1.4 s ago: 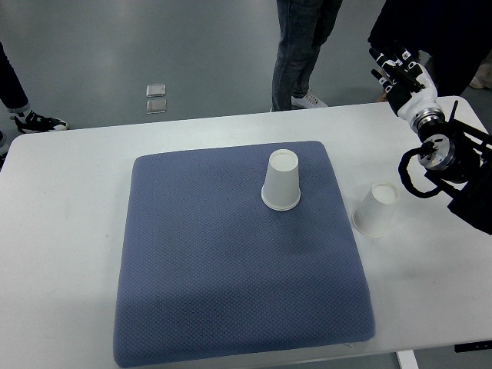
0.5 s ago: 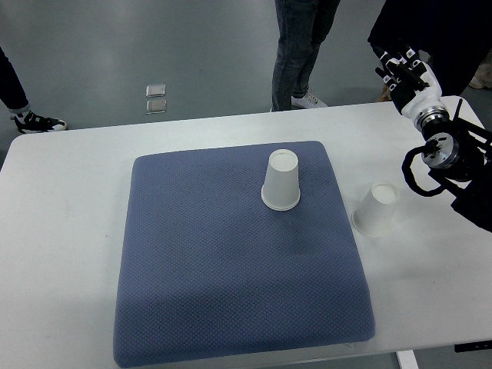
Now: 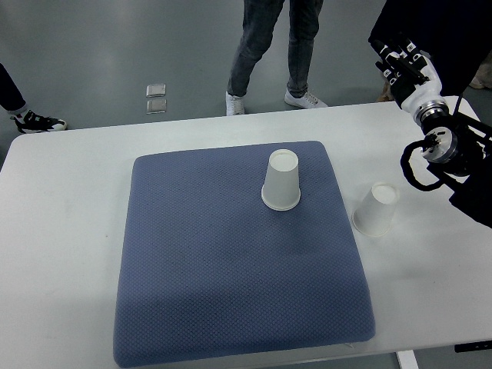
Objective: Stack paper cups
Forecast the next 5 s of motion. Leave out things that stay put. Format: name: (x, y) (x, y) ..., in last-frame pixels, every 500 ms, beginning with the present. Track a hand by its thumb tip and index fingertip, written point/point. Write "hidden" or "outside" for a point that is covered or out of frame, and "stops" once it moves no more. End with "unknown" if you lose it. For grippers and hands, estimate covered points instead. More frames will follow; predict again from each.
five-fingered robot hand: (391, 60)/(400, 35) (379, 44)/(387, 21) (366, 27)/(374, 6) (357, 67)/(341, 9) (384, 137)/(341, 92) (401, 182)/(347, 150) (406, 203)/(356, 172) (396, 219)/(347, 190) (399, 216)/(355, 189) (390, 216)/(349, 193) (389, 215)/(354, 197)

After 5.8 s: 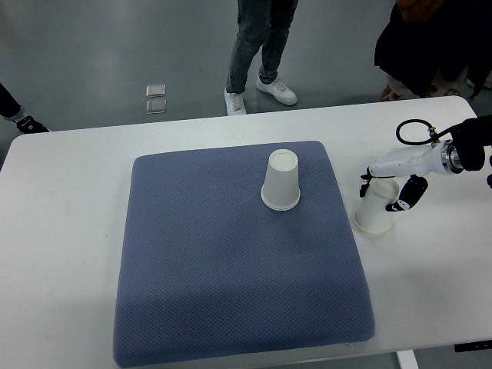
white paper cup: (377, 206) (368, 152) (340, 128) (309, 130) (290, 141) (286, 145) (284, 149) (281, 152) (282, 164) (283, 171) (282, 174)
five-fingered robot hand: (386, 208)/(361, 196) (379, 155)/(352, 143) (352, 130)/(323, 120) (321, 131)/(290, 122) (301, 143)/(270, 135) (297, 147)/(267, 138) (295, 151)/(265, 142) (294, 155)/(264, 146) (296, 162)/(255, 145) (297, 138)/(259, 112) (297, 92)/(274, 56)

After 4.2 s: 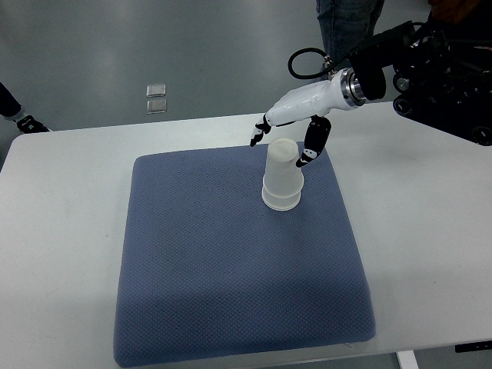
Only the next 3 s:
five-fingered robot hand: (297, 165)/(251, 145) (297, 120)/(265, 89) (297, 74)/(280, 34) outside outside (369, 42)/(380, 15) (365, 72)/(377, 45)

